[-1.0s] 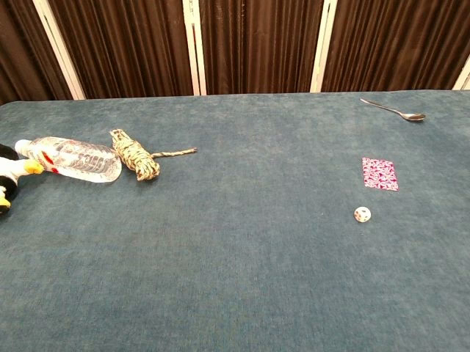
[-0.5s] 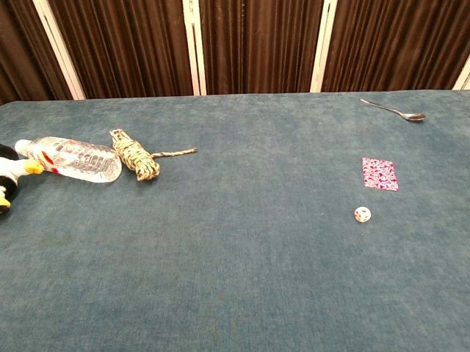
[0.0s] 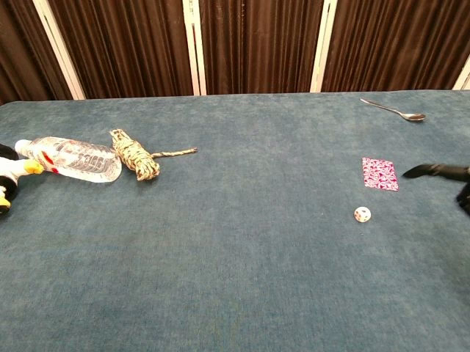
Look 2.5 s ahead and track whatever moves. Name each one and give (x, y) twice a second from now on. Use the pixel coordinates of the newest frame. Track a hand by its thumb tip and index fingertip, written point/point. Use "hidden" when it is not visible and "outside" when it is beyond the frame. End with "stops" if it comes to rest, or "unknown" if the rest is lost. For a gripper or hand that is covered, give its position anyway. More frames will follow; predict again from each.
small white die: (362, 214) (362, 214) (362, 214) (362, 214) (366, 219) (368, 221)
right robot hand: (460, 199)/(402, 175) (423, 217)/(366, 205) (414, 219)/(361, 208) (418, 227)/(362, 213) (434, 236)/(370, 220) outside

